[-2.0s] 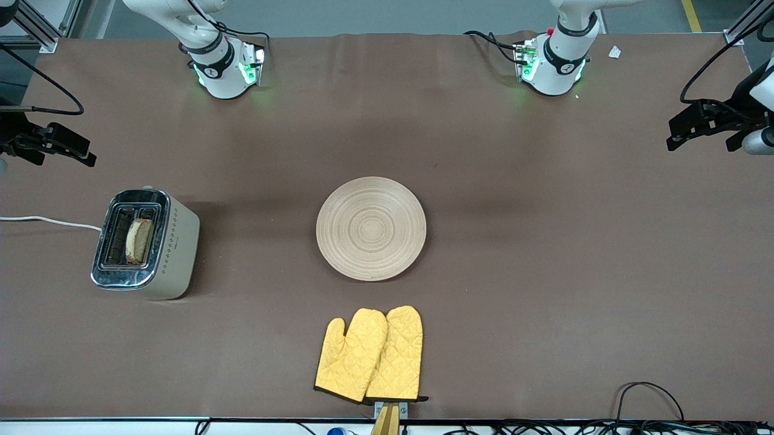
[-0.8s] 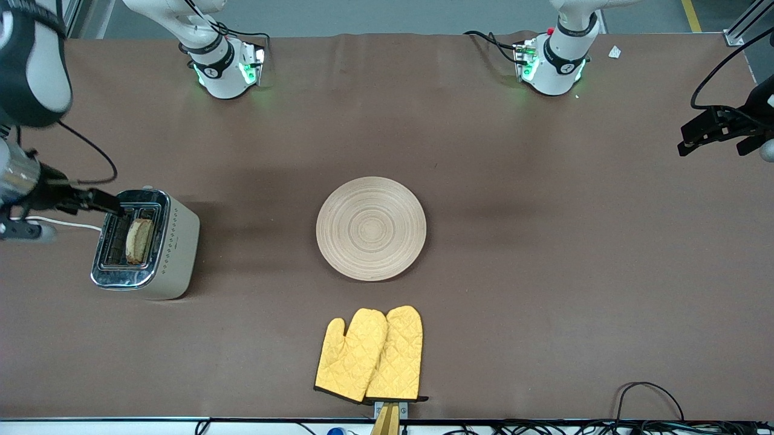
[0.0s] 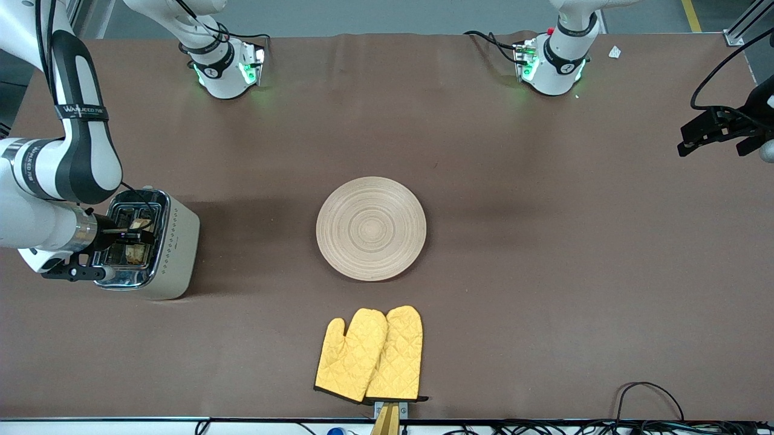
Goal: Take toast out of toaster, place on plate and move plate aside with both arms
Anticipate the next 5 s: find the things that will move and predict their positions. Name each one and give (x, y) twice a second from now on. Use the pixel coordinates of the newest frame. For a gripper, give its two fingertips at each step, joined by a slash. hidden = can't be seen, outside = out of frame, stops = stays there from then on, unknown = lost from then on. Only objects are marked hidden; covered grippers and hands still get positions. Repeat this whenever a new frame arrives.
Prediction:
slice of toast: (145, 240) (140, 240) (140, 232) (240, 233) (323, 233) (365, 226) (357, 233) (342, 233) (336, 225) stops
robot's left gripper: (682, 152)/(736, 151) (682, 152)/(736, 152) (682, 152)/(735, 152) (682, 152)/(735, 152) (682, 153)/(735, 152) (682, 153)/(735, 153) (679, 158)/(733, 158) (679, 160)/(733, 161) (679, 160)/(732, 161) (668, 159)/(719, 162) (588, 202)/(618, 216)
robot's right gripper: (127, 240)/(151, 241) (130, 239)/(135, 239) (122, 226)/(127, 226) (233, 227)/(238, 227) (319, 237)/(323, 237) (366, 220)/(369, 219) (331, 238)/(334, 237) (331, 235)/(334, 234) (314, 226)/(320, 226) (320, 223)/(341, 219) (297, 229)/(319, 225)

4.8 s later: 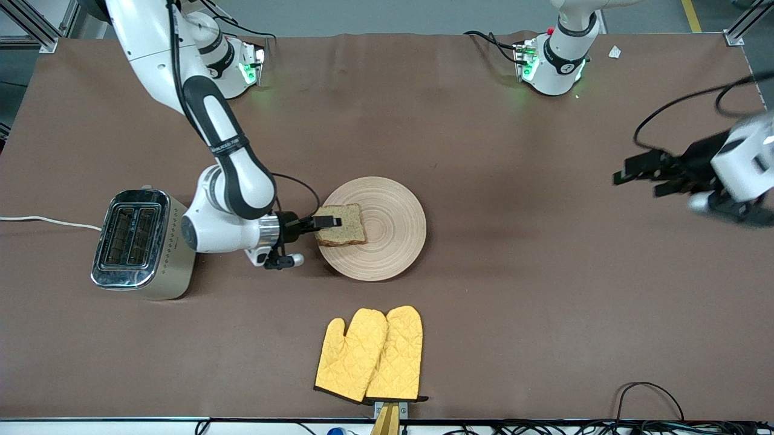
slice of toast: (341, 225) (339, 225) (337, 226) (337, 226) (337, 226) (337, 226) (337, 226) (337, 226) (341, 228) (344, 231) (369, 239)
round wooden plate: (371, 228) (371, 228) (371, 228) (371, 228) (371, 228) (371, 228) (371, 228) (371, 228) (373, 232) (375, 236) (403, 246)
robot's left gripper: (616, 179)/(654, 191) (551, 227)/(569, 243) (512, 250)/(517, 269) (471, 247)/(478, 266) (455, 246)/(463, 263) (438, 242)/(447, 257) (429, 234)/(437, 246) (421, 229)/(427, 238) (419, 231)/(422, 234) (422, 235)/(423, 236) (452, 253)/(453, 254)
robot's right gripper: (320, 226)/(341, 221) (270, 232)/(293, 226) (194, 230)/(223, 223) (105, 198)/(145, 191) (52, 167)/(103, 163) (24, 159)/(71, 159) (26, 162)/(77, 161) (24, 155)/(74, 155) stops

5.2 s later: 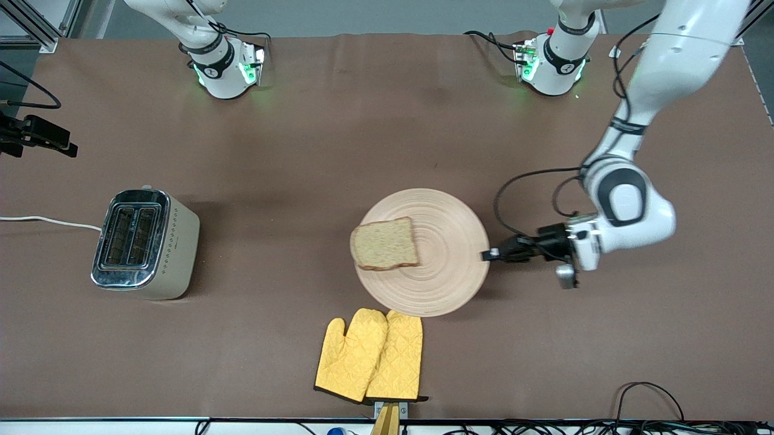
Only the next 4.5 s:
slice of toast: (386, 244) (475, 242) (516, 241) (530, 245) stops
round wooden plate: (422, 251) (510, 249) (549, 248) (563, 253) stops
robot's left gripper: (482, 257)/(483, 258) (571, 256)/(571, 257) (612, 254)/(612, 255) (617, 259)/(617, 260) (618, 262)/(618, 263) (621, 263)/(621, 269) (645, 273)/(654, 281) (636, 246)/(666, 252) (626, 185)/(672, 184) (680, 148)/(737, 143)

